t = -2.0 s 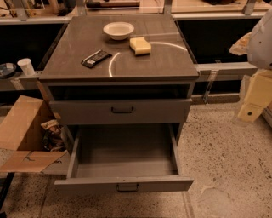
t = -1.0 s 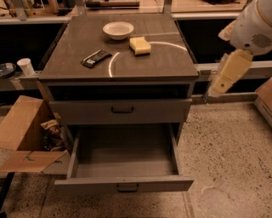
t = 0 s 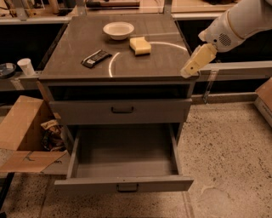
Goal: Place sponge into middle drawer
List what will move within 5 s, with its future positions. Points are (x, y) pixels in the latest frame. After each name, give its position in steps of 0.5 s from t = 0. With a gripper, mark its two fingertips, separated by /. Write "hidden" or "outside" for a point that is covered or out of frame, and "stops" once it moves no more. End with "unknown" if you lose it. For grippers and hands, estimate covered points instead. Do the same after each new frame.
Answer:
robot gripper: (184, 76)/(184, 69) (173, 71)/(175, 64) (161, 61)/(162, 55) (150, 56)/(151, 50) (139, 50)/(142, 44) (135, 48)/(137, 42) (133, 49)/(135, 43) (132, 53)/(135, 44) (134, 56)/(137, 44) (132, 56)/(136, 43) (131, 54)/(136, 40)

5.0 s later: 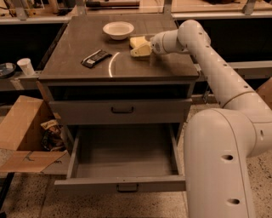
yellow sponge: (140, 45) (140, 44) (143, 40) (144, 36) (143, 37) (142, 50) (140, 64) (139, 84) (139, 89) (147, 112) (153, 131)
robot gripper: (131, 54)/(136, 40) (132, 52)/(137, 40) (139, 47)/(142, 37) (140, 44)/(144, 34) (139, 45)/(143, 35) (140, 61)/(143, 46) (140, 77)/(143, 58) (140, 95)/(141, 76) (141, 100)/(142, 81) (149, 124)/(149, 104) (155, 142)/(154, 124)

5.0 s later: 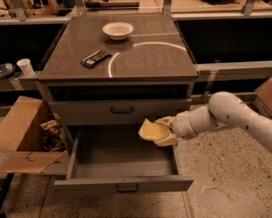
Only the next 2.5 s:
yellow sponge: (153, 131) (157, 142) (158, 149) (148, 152) (144, 154) (142, 155)
robot gripper: (155, 142)/(154, 124) (159, 152)/(158, 136) (159, 158)/(159, 143) (149, 161)/(149, 147) (145, 165)/(145, 147) (144, 169)/(143, 146)

